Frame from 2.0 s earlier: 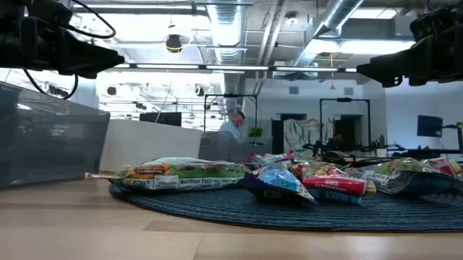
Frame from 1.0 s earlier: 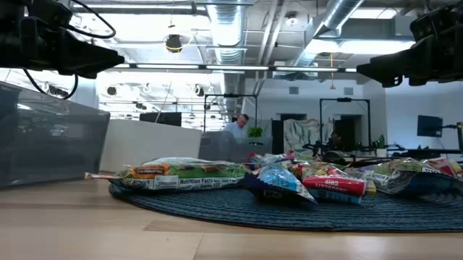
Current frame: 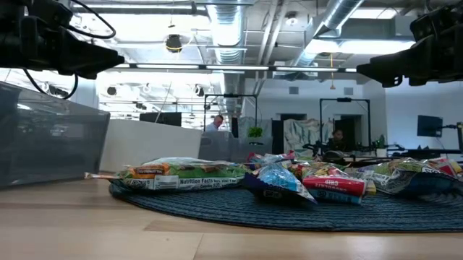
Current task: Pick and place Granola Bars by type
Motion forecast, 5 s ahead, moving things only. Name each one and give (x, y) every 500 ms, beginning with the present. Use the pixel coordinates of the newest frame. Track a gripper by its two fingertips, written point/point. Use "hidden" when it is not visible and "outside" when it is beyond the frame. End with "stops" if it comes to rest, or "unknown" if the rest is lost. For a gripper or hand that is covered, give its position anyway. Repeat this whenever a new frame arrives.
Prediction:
pale green granola bar: (307, 158) (307, 158) (307, 158) (307, 158) (307, 158) (307, 158) (307, 158) (307, 158) (305, 156) (295, 151) (273, 142)
robot's left gripper: (124, 60)/(118, 55) (122, 60)/(113, 49) (123, 56)/(115, 44) outside (127, 6)/outside (172, 28)/(162, 23) (174, 35)/(164, 32) stops
robot's right gripper: (369, 66)/(356, 72) (369, 58)/(356, 70) (367, 39)/(355, 57) outside/(350, 16) (303, 62)/(300, 69) (283, 135)/(287, 133) (280, 157)/(285, 156) (284, 164)/(289, 163) (284, 163)/(285, 163) (271, 134)/(271, 134) (243, 88)/(243, 88)

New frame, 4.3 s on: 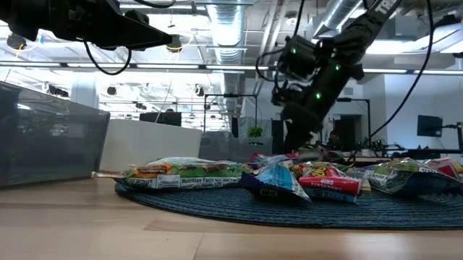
pale green granola bar: (304, 154) (282, 146) (260, 137) (238, 129) hidden hidden hidden hidden hidden hidden hidden
robot's left gripper: (173, 37)/(164, 33) (174, 37)/(165, 34) (174, 38)/(166, 35) (173, 43)/(165, 41) (173, 46)/(164, 42) (180, 56)/(166, 52) (214, 85)/(206, 80) (214, 127)/(212, 120) (208, 151)/(207, 146) (202, 174)/(200, 173) (205, 171)/(205, 171)
robot's right gripper: (280, 156)/(281, 156) (247, 96)/(247, 96) (237, 102)/(237, 102) (228, 126)/(228, 126) (233, 127)/(237, 124) (260, 95)/(257, 95) (302, 72)/(299, 75) (321, 57)/(319, 59) stops

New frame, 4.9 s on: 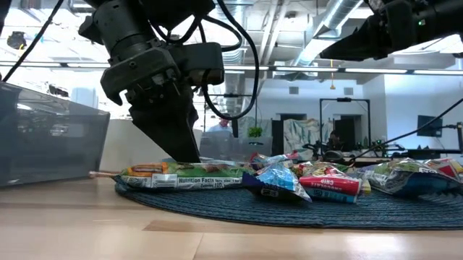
silver and orange granola bar: (189, 166) (178, 134) (168, 101) (149, 99) (145, 110) hidden hidden hidden hidden hidden hidden
robot's left gripper: (203, 173)/(202, 173) (231, 142)/(231, 141) (186, 99)/(185, 102) (153, 104)/(153, 107) (150, 112)/(150, 115) (145, 103)/(143, 113) (160, 33)/(164, 38) (140, 34)/(145, 39) (121, 10)/(124, 13) stops
robot's right gripper: (322, 54)/(319, 56) (322, 54)/(319, 56) (321, 61)/(318, 63) (319, 60)/(316, 62) (319, 61)/(316, 63) (320, 64)/(317, 66) (312, 81)/(305, 80) (280, 134)/(273, 128) (289, 159)/(282, 156) (297, 162)/(293, 161) (286, 157)/(283, 156)

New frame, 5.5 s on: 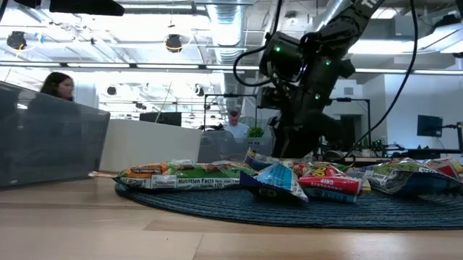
red and blue granola bar: (276, 162) (276, 160) (265, 139) (246, 110) (244, 114) hidden hidden hidden hidden hidden hidden
robot's left gripper: (120, 11)/(124, 13) (120, 11)/(124, 14) (120, 12)/(124, 14) (120, 12)/(124, 14) (121, 12)/(124, 14) (125, 19)/(129, 22) (123, 27)/(126, 30) (149, 52)/(138, 53) (185, 57)/(175, 50) (206, 90)/(198, 84) (215, 148)/(210, 147)
robot's right gripper: (283, 176)/(275, 172) (281, 170)/(278, 169) (269, 151)/(267, 150) (240, 108)/(240, 105) (243, 114)/(243, 113) (237, 124)/(238, 122) (237, 115)/(239, 111) (275, 54)/(270, 56) (323, 60)/(317, 61) (326, 62)/(322, 62) (325, 59)/(321, 59)

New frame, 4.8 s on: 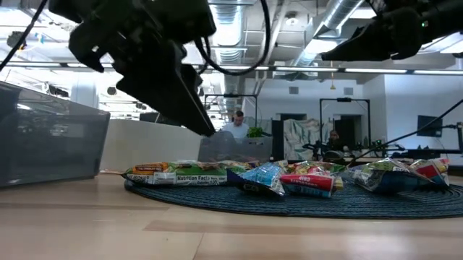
green and orange granola bar: (178, 174) (173, 172) (168, 169) (180, 133) (192, 97) (146, 82) (137, 92) hidden hidden hidden hidden
robot's left gripper: (215, 133)/(208, 130) (209, 168)/(202, 168) (197, 176)/(190, 178) (213, 159)/(211, 160) (214, 102)/(213, 104) (156, 88)/(156, 90) (148, 104)/(148, 109) (156, 102)/(156, 112) (169, 50)/(169, 60) outside outside
robot's right gripper: (325, 58)/(321, 58) (325, 60)/(321, 60) (325, 60)/(322, 60) (325, 61)/(322, 61) (326, 63)/(323, 62) (326, 63)/(323, 63) (327, 66)/(324, 66) (330, 66)/(325, 67) (303, 92)/(295, 91) (280, 138)/(274, 136) (254, 149)/(248, 147)

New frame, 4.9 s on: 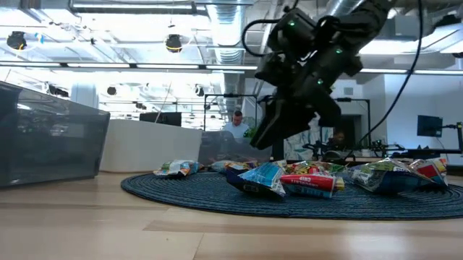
green and purple granola bar: (293, 168) (290, 166) (288, 165) (254, 132) (201, 71) (181, 30) (184, 97) (184, 169) (179, 173) stops
robot's left gripper: outside outside outside outside outside outside outside outside (144, 56)/(144, 63) (207, 71)/(202, 65) (224, 111)/(219, 105)
robot's right gripper: (258, 147)/(252, 145) (281, 162)/(272, 162) (286, 175)/(278, 172) (267, 157)/(266, 157) (192, 72)/(191, 71) (173, 18)/(172, 18) (198, 90)/(195, 90) (209, 121)/(194, 121) (271, 75)/(259, 79) (314, 75)/(306, 77) (327, 75)/(322, 76)

